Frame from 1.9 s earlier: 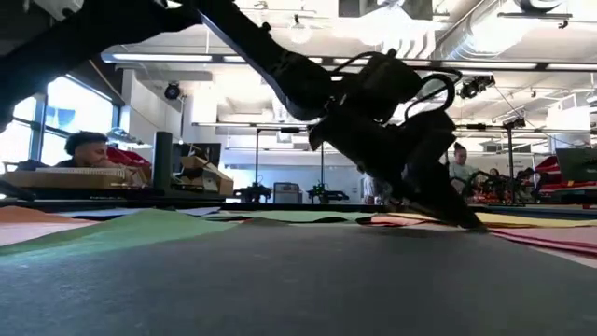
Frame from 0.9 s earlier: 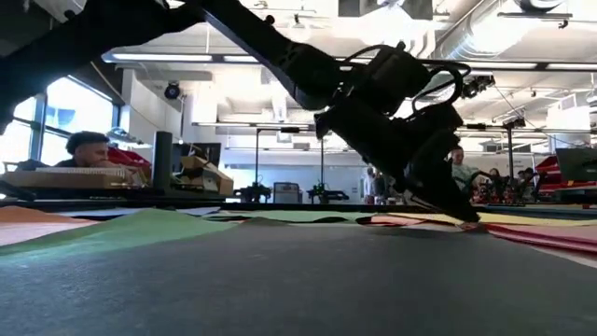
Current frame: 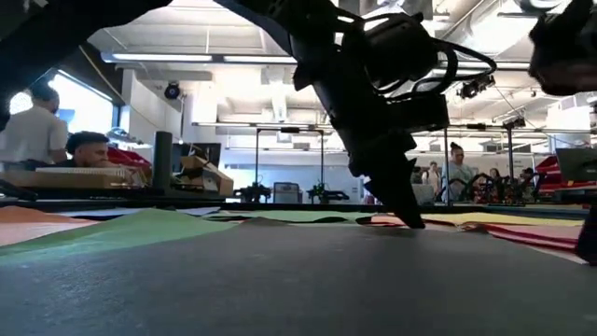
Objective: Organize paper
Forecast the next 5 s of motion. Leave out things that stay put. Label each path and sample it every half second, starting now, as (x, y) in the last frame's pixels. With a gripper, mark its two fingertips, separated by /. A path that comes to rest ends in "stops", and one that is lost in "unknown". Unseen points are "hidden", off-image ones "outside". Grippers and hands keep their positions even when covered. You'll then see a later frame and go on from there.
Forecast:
dark gray paper sheet: (294, 271) (294, 271) (294, 271) (294, 271) (294, 271) (294, 271) (294, 271) (297, 270) (316, 268) (324, 269) (318, 273)
green paper sheet: (215, 250) (215, 250) (215, 250) (215, 250) (215, 250) (215, 250) (215, 250) (220, 251) (249, 256) (268, 259) (273, 261)
left gripper: (422, 228)/(417, 227) (394, 208)/(390, 207) (355, 135)/(352, 134) (232, 107)/(229, 106) (159, 160)/(164, 157) (120, 175)/(126, 172) (93, 190)/(99, 187) outside outside outside outside
right gripper: (588, 262)/(578, 252) (595, 254)/(592, 248) outside outside outside outside (460, 139)/(454, 132) (255, 158)/(249, 152) (273, 204)/(268, 201) (286, 228)/(281, 226) (289, 218)/(284, 215)

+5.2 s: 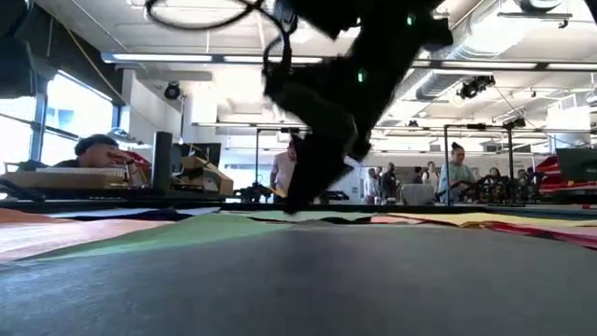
dark gray paper sheet: (315, 274) (315, 274) (315, 274) (315, 274) (315, 274) (315, 274) (315, 274) (311, 264) (315, 254) (322, 249) (315, 249)
green paper sheet: (275, 261) (275, 261) (275, 261) (275, 261) (275, 261) (289, 267) (289, 267) hidden hidden (289, 267) (289, 267)
left gripper: outside (84, 170)/(90, 166) (186, 154)/(190, 150) (224, 154)/(228, 149) (232, 166)/(236, 161) (242, 167)/(247, 163) (230, 220)/(237, 216) (243, 200)/(242, 201) (262, 165)/(256, 180) (283, 137)/(276, 164) (296, 147)/(286, 164)
right gripper: (290, 214)/(285, 211) (331, 147)/(325, 142) (357, 168)/(352, 162) (355, 196)/(350, 191) (366, 223)/(360, 221) (466, 223)/(462, 222) (499, 240)/(493, 238) (485, 223)/(479, 220) (471, 202)/(465, 199) (462, 193)/(457, 190) (447, 189)/(441, 186)

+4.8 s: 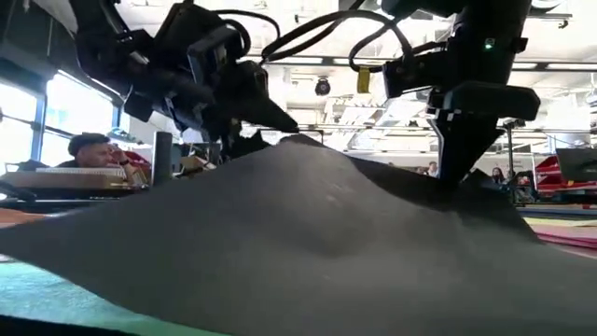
dark gray paper sheet: (319, 245) (310, 254) (328, 250) (328, 250) (328, 250) (335, 243) (322, 208) (154, 178) (115, 190) (109, 192) (117, 195)
left gripper: (298, 130)/(283, 157) (295, 171)/(290, 174) (295, 183)/(291, 183) (295, 184)/(291, 184) (295, 184)/(291, 184) (295, 176)/(291, 177) (270, 141)/(268, 141) (168, 140)/(172, 137) (145, 165)/(151, 162) (148, 173)/(159, 169) (157, 162)/(168, 157)
right gripper: (451, 189)/(445, 186) (441, 189)/(436, 186) (410, 122)/(414, 125) (434, 152)/(436, 150) (459, 183)/(458, 175) (482, 184)/(480, 176) (482, 97)/(478, 93) (440, 97)/(435, 93) (388, 139)/(382, 133) (359, 190)/(351, 175) (345, 222)/(337, 203)

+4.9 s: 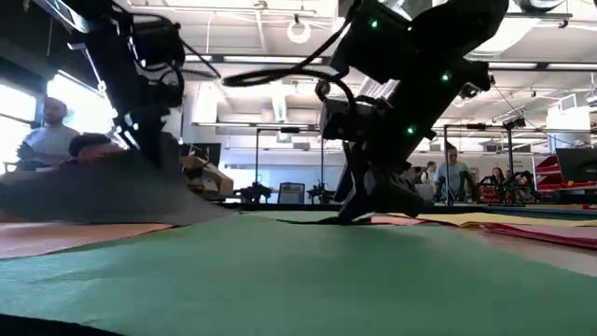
dark gray paper sheet: (110, 191) (145, 209) (131, 219) (131, 219) (131, 219) (131, 219) (127, 217) (123, 217) (123, 217) (129, 219) (129, 219)
green paper sheet: (291, 217) (295, 217) (300, 217) (325, 206) (336, 196) (340, 189) (351, 185) (358, 182) (359, 182) (360, 185) (350, 167)
left gripper: (157, 168)/(170, 162) (157, 137)/(163, 135) (168, 134)/(173, 131) (234, 119)/(237, 115) (286, 154)/(278, 164) (321, 175)/(319, 189) (310, 199)/(306, 201) (322, 177)/(318, 179) (338, 164)/(334, 165) (335, 163)/(331, 164) (272, 165)/(273, 163)
right gripper: (343, 222)/(335, 201) (354, 222)/(346, 211) (354, 213)/(350, 208) (349, 183)/(345, 179) (353, 159)/(348, 155) (351, 144)/(347, 140) (357, 107)/(352, 104) (394, 91)/(388, 86) (377, 141)/(372, 127) (375, 161)/(375, 154) (369, 140)/(369, 132)

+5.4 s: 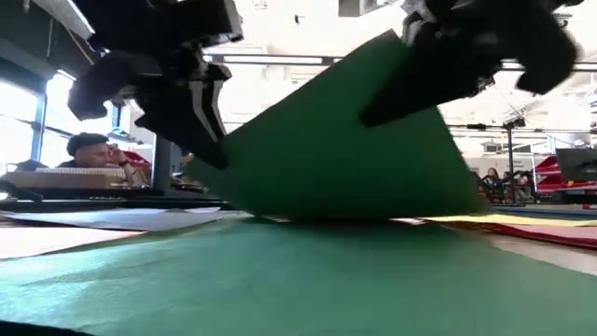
green paper sheet: (341, 152) (294, 131) (275, 161) (287, 159) (298, 151) (307, 142) (305, 141) (294, 137) (291, 141) (285, 158) (278, 199)
left gripper: (222, 166)/(227, 161) (142, 114)/(148, 108) (91, 208)/(101, 201) (89, 208)/(100, 200) (62, 203)/(74, 194) (36, 197)/(50, 188) (54, 180)/(68, 171) (59, 158)/(73, 150) (68, 168)/(82, 159) (55, 174)/(69, 164) (30, 191)/(42, 176)
right gripper: (365, 122)/(365, 115) (379, 142)/(377, 133) (405, 189)/(402, 181) (497, 150)/(460, 133) (555, 135)/(511, 111) (548, 154)/(529, 127) (522, 189)/(508, 161) (505, 218)/(491, 197) (493, 223)/(479, 201) (487, 233)/(475, 208) (497, 219)/(483, 193)

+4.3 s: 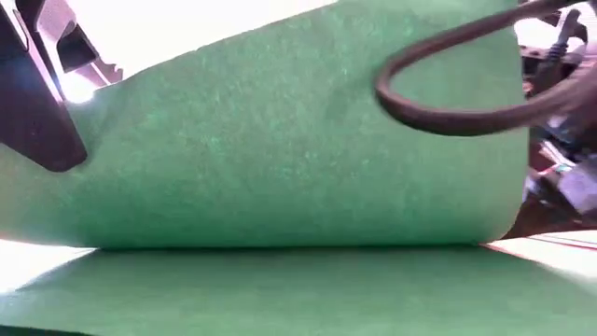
green paper sheet: (287, 142) (281, 182) (274, 223) (280, 257) (294, 273) (296, 272) (303, 270) (308, 269) (309, 269) (313, 267) (317, 265)
left gripper: (65, 168)/(79, 159) (40, 184)/(52, 171) (15, 200)/(25, 184) (0, 210)/(9, 191) outside outside outside outside outside outside outside
right gripper: (483, 238)/(471, 215) (493, 224)/(480, 199) (503, 211)/(488, 184) (511, 208)/(493, 180) (506, 214)/(487, 187) (504, 207)/(490, 183) (528, 196)/(517, 180) (547, 187)/(538, 177) outside outside outside

